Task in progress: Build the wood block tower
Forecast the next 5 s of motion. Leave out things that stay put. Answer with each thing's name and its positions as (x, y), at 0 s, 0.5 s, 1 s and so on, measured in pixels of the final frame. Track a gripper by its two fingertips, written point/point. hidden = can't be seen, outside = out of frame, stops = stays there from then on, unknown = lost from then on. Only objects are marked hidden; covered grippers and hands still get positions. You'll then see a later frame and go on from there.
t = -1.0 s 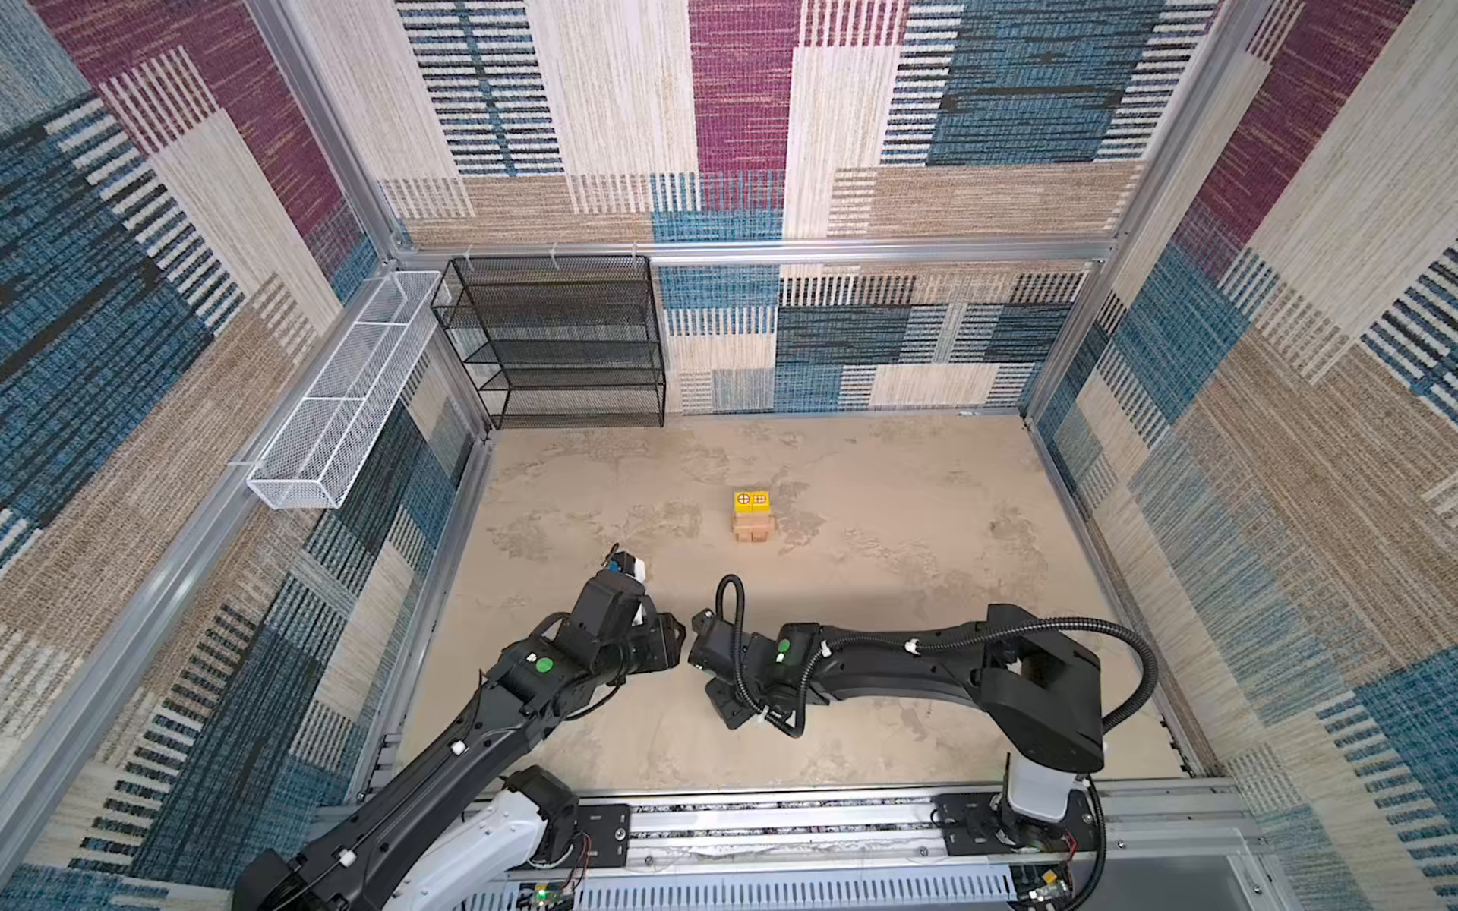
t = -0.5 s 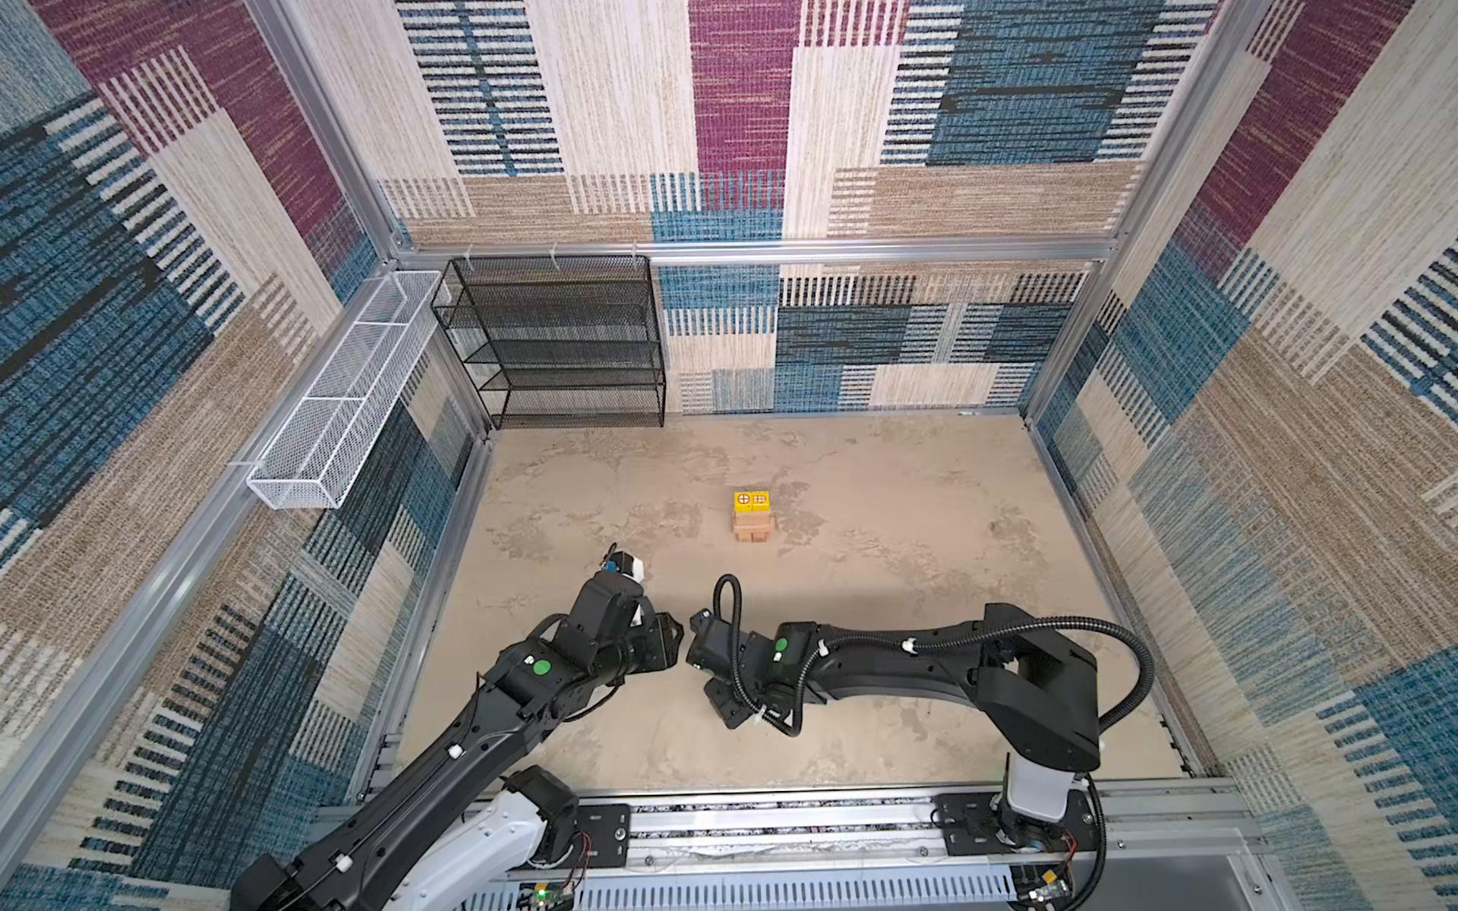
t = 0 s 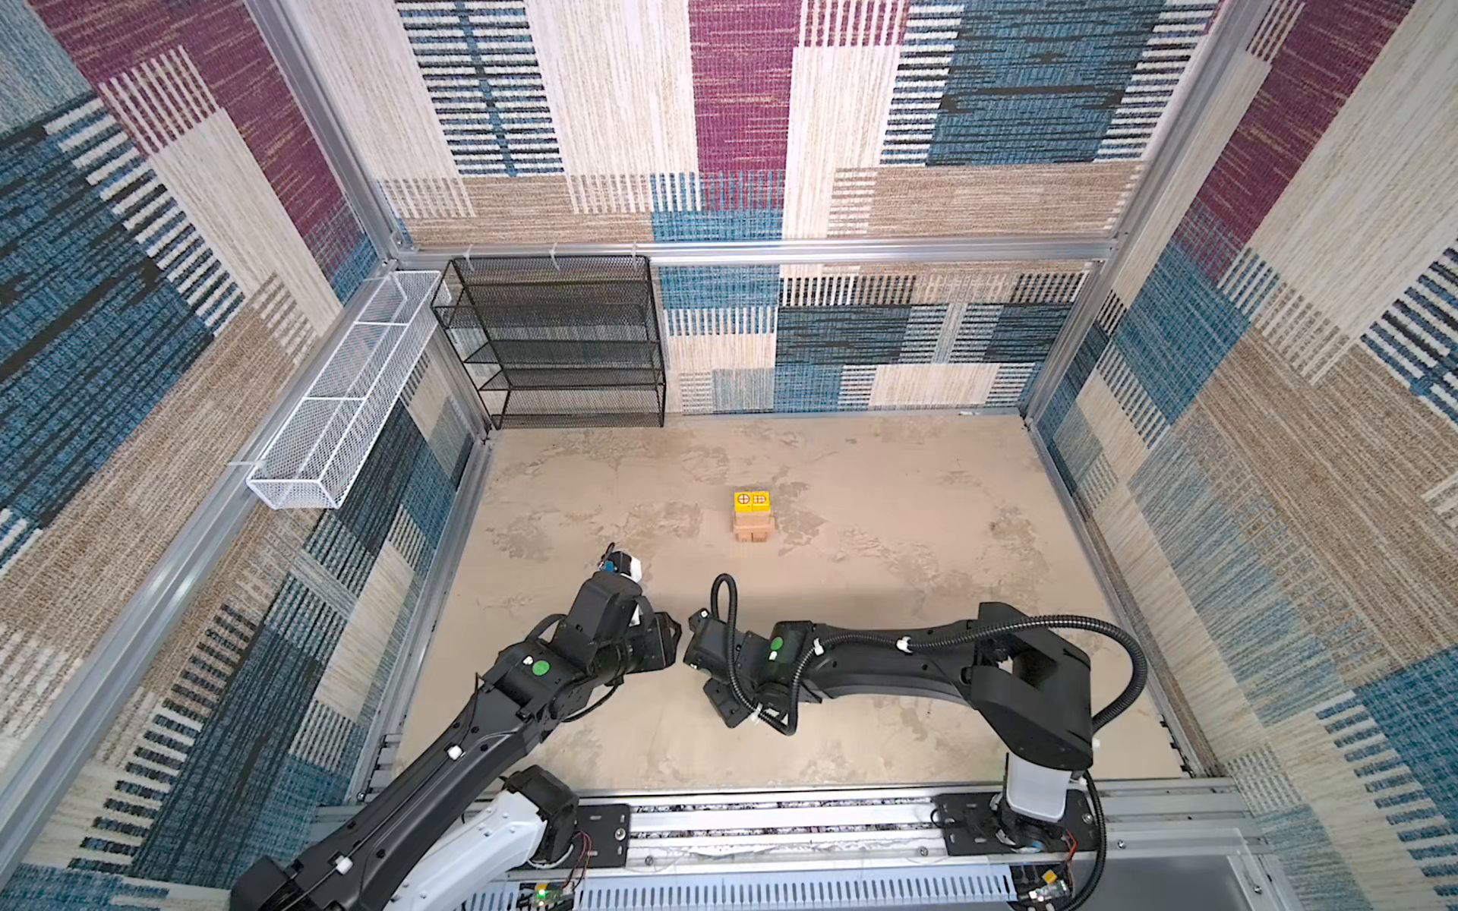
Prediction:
robot's left gripper: (649, 635)/(679, 630) (649, 632)/(679, 627) (648, 631)/(678, 626) (647, 631)/(677, 626) (643, 620)/(673, 615) (640, 583)/(671, 584) (652, 561)/(685, 567) stops
robot's right gripper: (719, 700)/(738, 685) (719, 698)/(737, 684) (720, 698)/(736, 684) (722, 698)/(737, 686) (721, 664)/(733, 651) (759, 568)/(770, 552) (766, 504)/(774, 487) (760, 462)/(763, 445) (757, 480)/(758, 466) (755, 491)/(756, 477) (751, 494)/(751, 480)

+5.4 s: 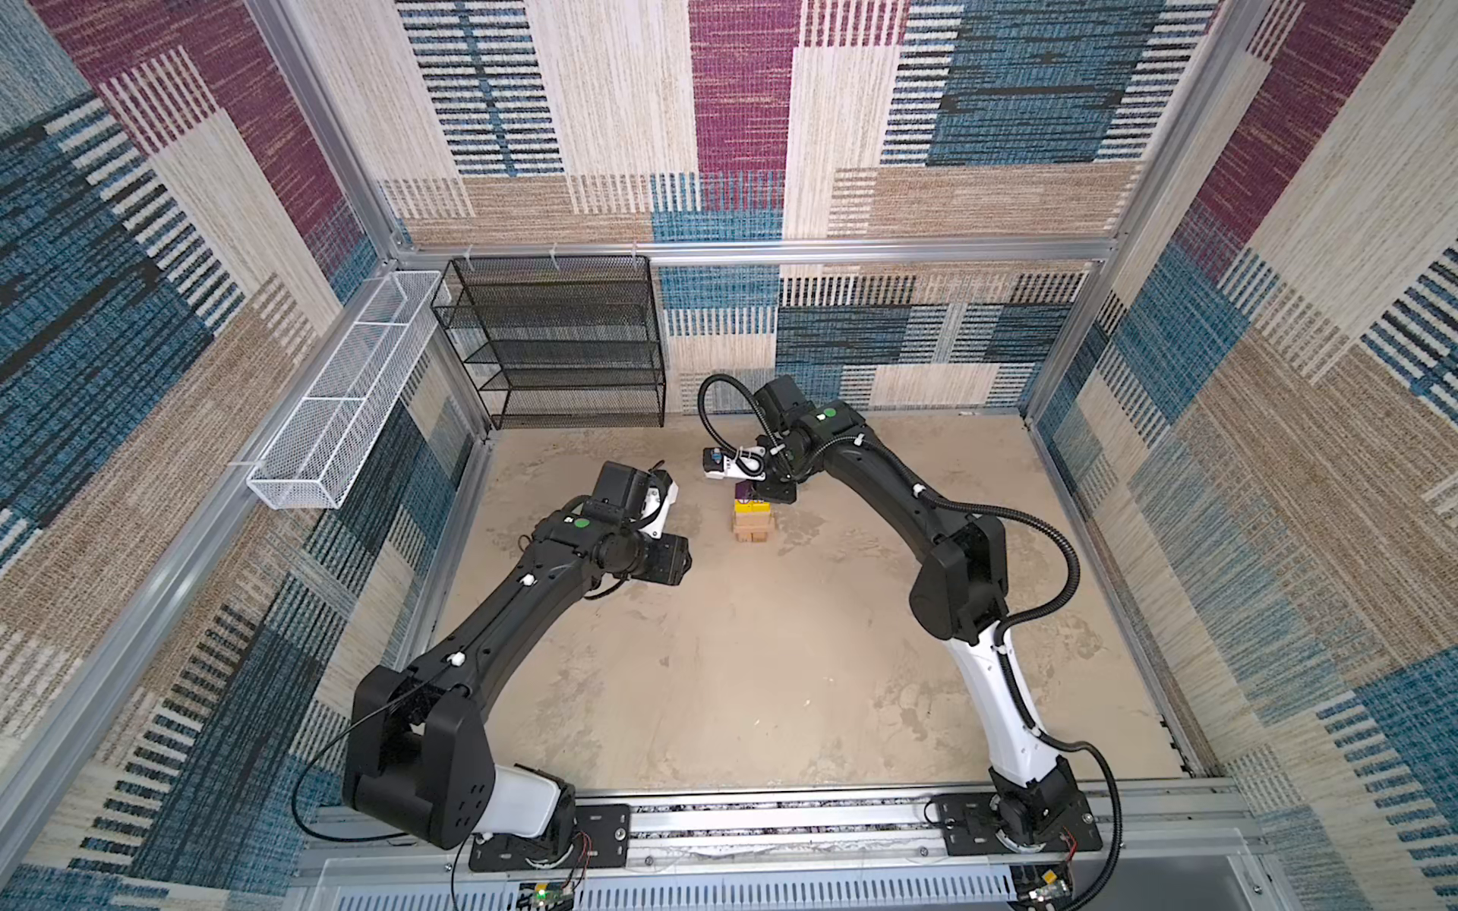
robot's left gripper: (658, 559)/(690, 564) (657, 558)/(689, 563) (656, 558)/(688, 562) (655, 556)/(687, 561) (648, 553)/(681, 558) (624, 542)/(659, 546) (603, 543)/(634, 542) (566, 550)/(605, 552) (554, 560)/(594, 560) (540, 551)/(597, 544) (542, 549)/(598, 543)
robot's right gripper: (749, 496)/(749, 481) (751, 499)/(751, 485) (748, 500)/(748, 480) (748, 499)/(748, 477) (740, 507)/(742, 453) (726, 489)/(734, 428) (808, 477)/(853, 420) (935, 495)/(999, 482) (911, 564)/(967, 546) (935, 531)/(991, 526) (941, 530)/(997, 529)

